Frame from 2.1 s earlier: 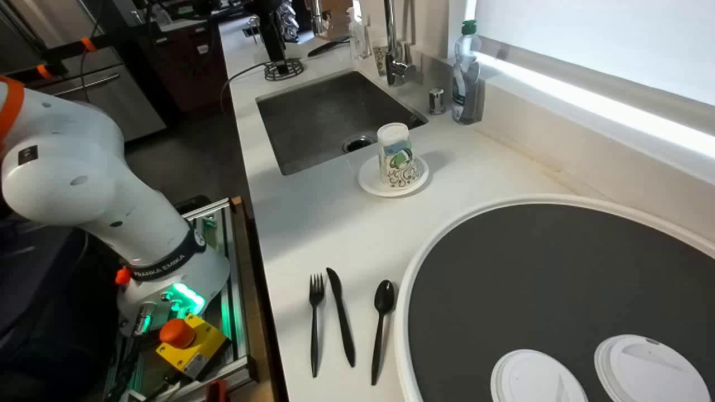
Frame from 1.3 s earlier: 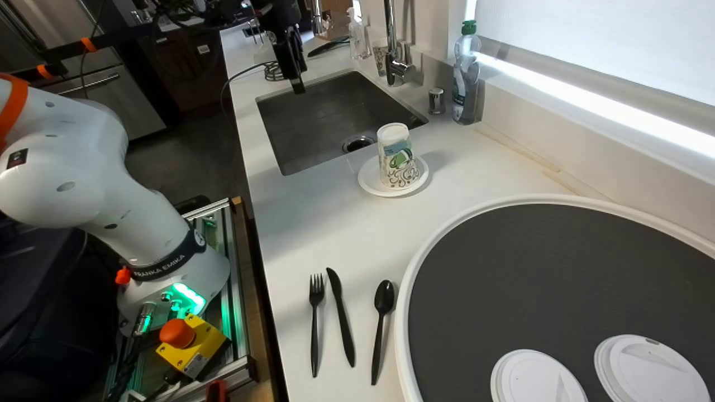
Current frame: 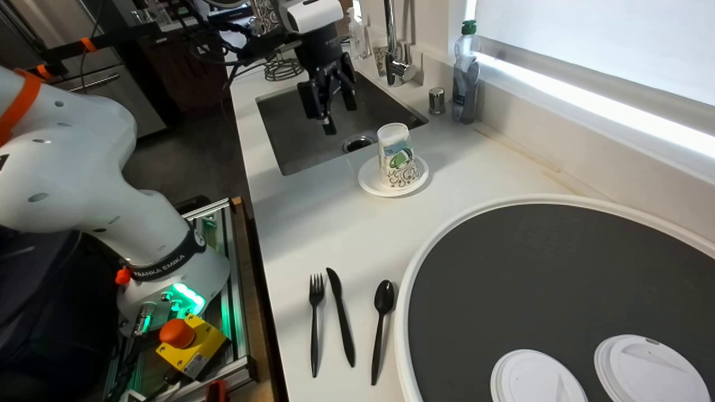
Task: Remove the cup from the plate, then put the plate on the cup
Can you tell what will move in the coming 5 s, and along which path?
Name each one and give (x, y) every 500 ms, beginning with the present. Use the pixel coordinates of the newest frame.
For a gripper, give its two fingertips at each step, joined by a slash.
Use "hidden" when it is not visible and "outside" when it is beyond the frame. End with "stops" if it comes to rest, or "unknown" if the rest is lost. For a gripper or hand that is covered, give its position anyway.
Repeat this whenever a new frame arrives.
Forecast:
gripper: (333, 134)/(352, 112) (340, 144)/(363, 120) (348, 151)/(374, 125) (360, 151)/(374, 137) (354, 153)/(379, 129) (355, 155)/(380, 132) (369, 147)/(383, 132) (360, 153)/(387, 126) (362, 155)/(391, 128) (368, 157)/(393, 135) (385, 146)/(392, 139)

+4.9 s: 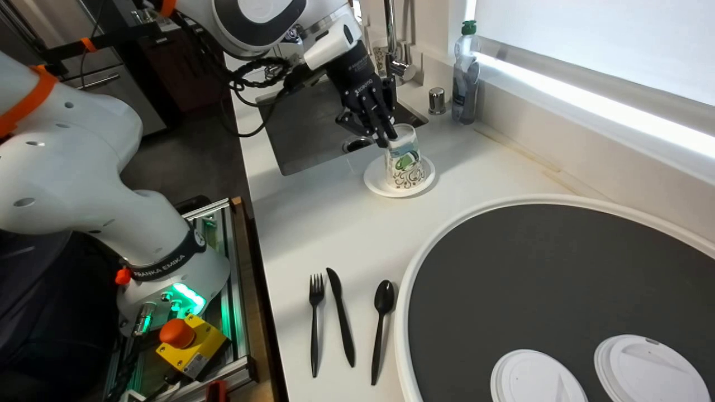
patterned paper cup: (404, 156) (407, 146) (414, 115) (406, 114) (398, 113) (403, 120) (408, 127) stops
gripper: (383, 148)/(393, 139) (390, 137)/(391, 136) (399, 104)/(399, 103) (395, 91)/(395, 90) (391, 102)/(391, 101) (402, 112)/(402, 111) (405, 117)/(411, 107) (401, 122)/(420, 100) (364, 159)/(391, 137) (338, 178)/(369, 158) (338, 179)/(369, 159)

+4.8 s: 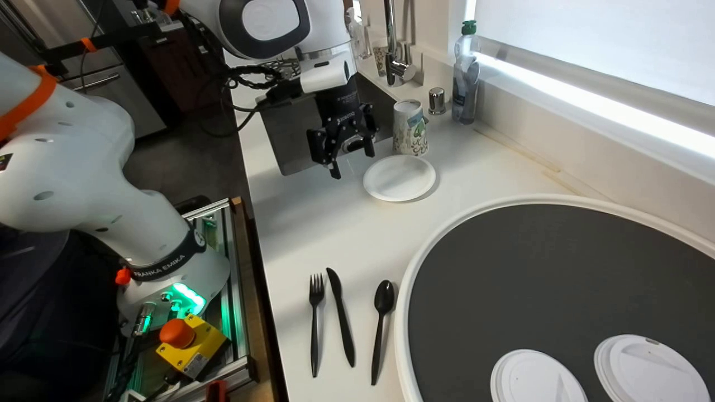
small white plate: (399, 179) (399, 179) (399, 179) (399, 179) (399, 179) (397, 179) (397, 179) (402, 180) (410, 179) (420, 168) (426, 146)
gripper: (338, 178)/(369, 157) (341, 184)/(373, 162) (354, 186)/(385, 163) (353, 195)/(384, 172) (355, 200)/(381, 181) (357, 203)/(377, 189) (369, 197)/(374, 193) (373, 194)/(374, 194) (381, 190)/(382, 190) (389, 174)/(390, 173) (393, 155)/(394, 154)

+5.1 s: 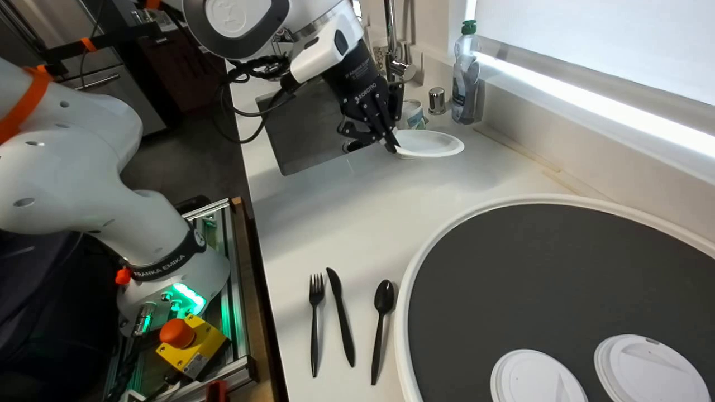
small white plate: (427, 143) (433, 118) (428, 104) (421, 94) (415, 90) (409, 91) (410, 92) (413, 94) (414, 96) stops
gripper: (394, 151)/(394, 151) (399, 128)/(400, 127) (396, 114)/(397, 113) (390, 106)/(391, 105) (385, 103)/(386, 102) (381, 105)/(381, 104) (382, 106)/(382, 105) (387, 107)/(388, 106) stops

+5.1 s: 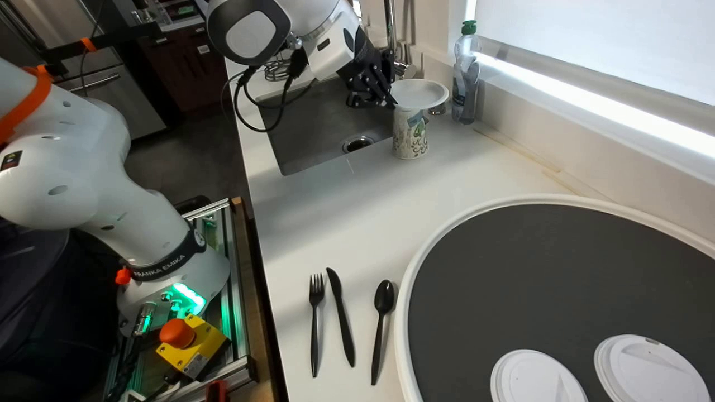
gripper: (391, 108)/(392, 107) (392, 107)/(393, 106) (392, 107)/(393, 106) (391, 107)/(391, 106) (391, 110)/(392, 109) (392, 111)/(393, 110) (392, 111)/(393, 110) (388, 117)/(397, 104) (380, 124)/(401, 92) (377, 125)/(399, 89) (368, 124)/(384, 89)

